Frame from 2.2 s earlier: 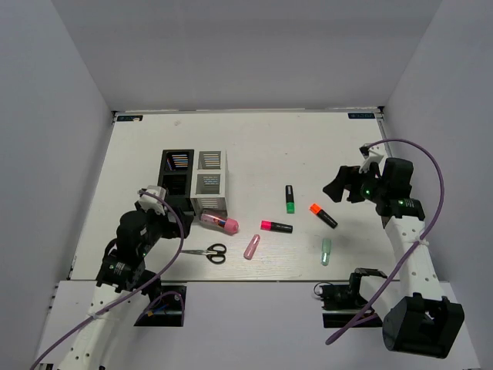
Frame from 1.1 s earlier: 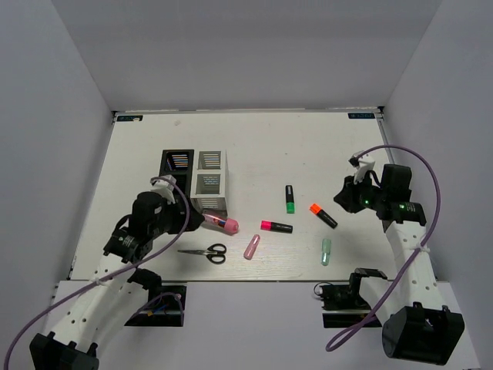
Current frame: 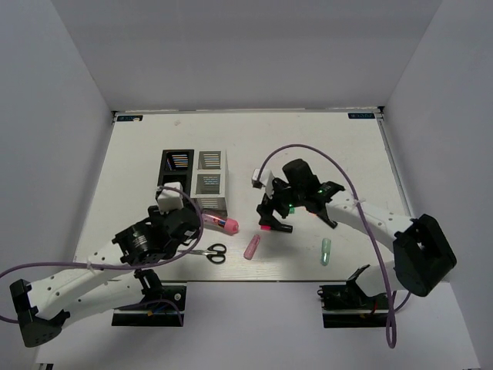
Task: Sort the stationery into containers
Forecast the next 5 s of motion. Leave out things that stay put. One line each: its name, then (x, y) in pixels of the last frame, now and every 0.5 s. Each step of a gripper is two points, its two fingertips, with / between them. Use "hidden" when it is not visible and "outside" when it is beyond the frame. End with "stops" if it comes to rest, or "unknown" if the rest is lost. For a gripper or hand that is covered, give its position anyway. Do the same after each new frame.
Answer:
pink-capped tube: (220, 222) (220, 222) (220, 222) (220, 222) (218, 224) (227, 229) (223, 211) (220, 193) (212, 166) (208, 152) (208, 157)
robot's left gripper: (171, 223)/(194, 221) (159, 232)/(182, 228) (157, 234)/(179, 229) (156, 234)/(179, 229) (155, 235)/(178, 230) (155, 235)/(177, 230) (157, 234)/(179, 229) (155, 232)/(178, 227) stops
robot's right gripper: (259, 222)/(266, 201) (235, 230)/(241, 208) (229, 232)/(237, 211) (227, 230)/(235, 214) (225, 234)/(229, 224) (235, 238)/(239, 227) (240, 228)/(243, 216) (232, 207)/(235, 193) (216, 171)/(219, 158) (223, 154)/(226, 141) (226, 162)/(227, 150)

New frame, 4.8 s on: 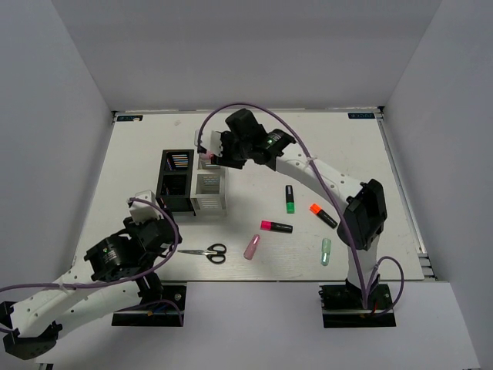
black-handled scissors: (205, 253) (205, 253) (205, 253) (205, 253) (205, 253) (205, 253) (205, 253) (206, 253) (222, 248) (216, 210) (176, 157)
robot's left gripper: (153, 231)/(176, 226) (154, 232)/(176, 227) (154, 232)/(177, 227) (161, 231)/(172, 229) (187, 238)/(205, 239) (217, 240)/(223, 244) (215, 241)/(221, 245) (215, 242)/(221, 246) (221, 245)/(221, 245) (202, 158)/(202, 158) (155, 132)/(155, 132)
robot's right gripper: (225, 161)/(227, 148) (228, 161)/(228, 148) (228, 165)/(227, 152) (224, 152)/(224, 151) (268, 199)/(278, 188) (290, 209)/(290, 209) (293, 209)/(293, 209) (294, 208)/(294, 208) (295, 208)/(295, 207) (293, 210)/(293, 210) (292, 212)/(292, 212)

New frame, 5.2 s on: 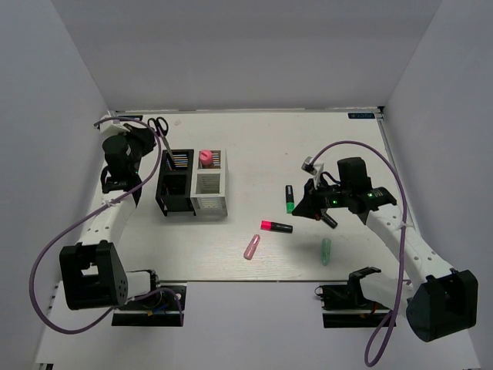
black-handled scissors: (163, 141) (168, 149) (171, 158) hidden (176, 161) stops
green-capped highlighter: (290, 199) (290, 199) (290, 199) (290, 199) (290, 199) (284, 194) (267, 171) (238, 172) (208, 174) (205, 180) (207, 186)
robot's left gripper: (152, 129)/(152, 129) (160, 140)/(165, 137) (169, 135)/(169, 135) (208, 221)/(225, 230) (200, 241)/(217, 252) (199, 243)/(217, 255) (190, 239)/(209, 249) (158, 222)/(182, 225) (163, 224)/(187, 228) (169, 227)/(191, 232) (197, 230)/(197, 230)
robot's right gripper: (292, 212)/(292, 212) (290, 216)/(295, 211) (297, 211)/(297, 211) (287, 192)/(302, 187) (285, 198)/(297, 193) (286, 197)/(291, 196) (261, 169)/(265, 166) (209, 164)/(209, 160) (198, 174)/(197, 170) (200, 179)/(200, 171) (212, 158)/(212, 158)

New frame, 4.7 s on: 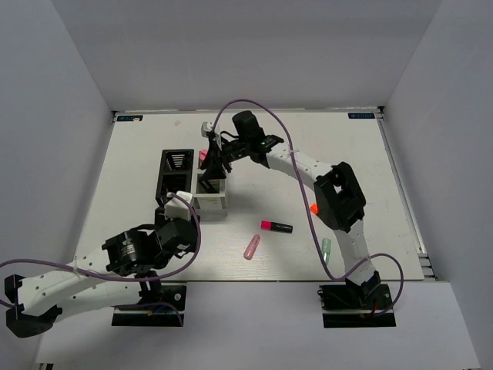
pink-capped highlighter: (277, 227) (277, 227) (277, 227) (277, 227) (277, 227) (276, 225) (245, 184) (214, 167) (209, 172) hidden (205, 187)
robot's left gripper: (175, 227)/(195, 232) (218, 226)/(234, 239) (254, 208)/(262, 228) (274, 213)/(278, 232) (273, 218)/(277, 234) (277, 223)/(279, 229) (256, 189)/(262, 195) (207, 165)/(215, 168) (206, 172)/(212, 174) (212, 170)/(212, 170) (234, 221)/(248, 237)
robot's right gripper: (201, 178)/(200, 169) (252, 171)/(262, 161) (308, 206)/(309, 205) (314, 207)/(318, 204) (316, 206)/(320, 204) (317, 208)/(322, 205) (315, 211)/(315, 211) (312, 214)/(312, 214) (311, 216)/(311, 216) (314, 215)/(315, 214) (319, 219)/(332, 210)

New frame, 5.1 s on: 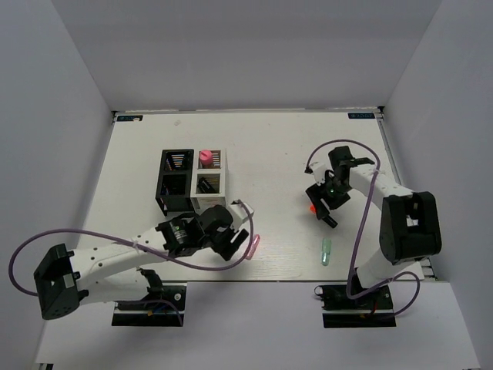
orange-capped highlighter: (324, 216) (324, 216) (287, 179) (216, 171) (200, 174) (206, 178) (210, 183) stops
translucent pink cutter: (252, 247) (252, 247) (252, 247) (252, 247) (252, 247) (252, 247) (252, 247) (252, 247) (252, 247) (249, 239) (237, 204)
robot's left gripper: (223, 231)/(237, 247) (212, 240)/(228, 254) (193, 235)/(213, 245) (160, 234)/(183, 237) (158, 234)/(182, 237) (173, 233)/(188, 236) (219, 230)/(235, 241) (249, 229)/(265, 242) (249, 236)/(261, 244) (250, 242)/(255, 245) (216, 186)/(223, 188)
robot's right gripper: (318, 218)/(331, 209) (321, 215)/(323, 213) (281, 179)/(283, 175) (213, 171)/(213, 166) (194, 173)/(195, 168) (201, 179)/(203, 171) (252, 147)/(254, 145) (314, 208)/(314, 208) (320, 202)/(320, 202) (315, 201)/(329, 198) (313, 205)/(313, 205)

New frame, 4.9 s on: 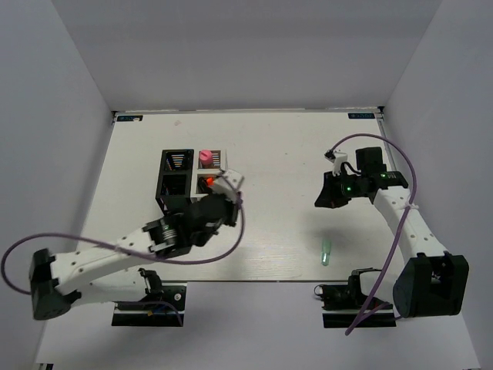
translucent green cutter: (326, 251) (326, 251) (326, 251) (326, 251) (326, 251) (326, 251) (326, 251) (326, 251) (326, 251) (332, 253) (311, 223)
robot's left gripper: (234, 196)/(240, 199) (163, 161)/(170, 161) (161, 167)/(167, 166) (162, 174)/(176, 171) (191, 193)/(201, 194) (209, 244)/(219, 250) (208, 242)/(218, 248) (207, 241)/(217, 248) (206, 242)/(216, 248) stops
robot's right gripper: (315, 204)/(315, 204) (304, 221)/(304, 221) (304, 220)/(305, 218) (307, 216)/(307, 215) (320, 233)/(332, 222) (318, 246)/(334, 242) (318, 254)/(339, 252) (313, 248)/(335, 247) (322, 250)/(333, 249) (329, 253)/(335, 252) (314, 240)/(319, 239)

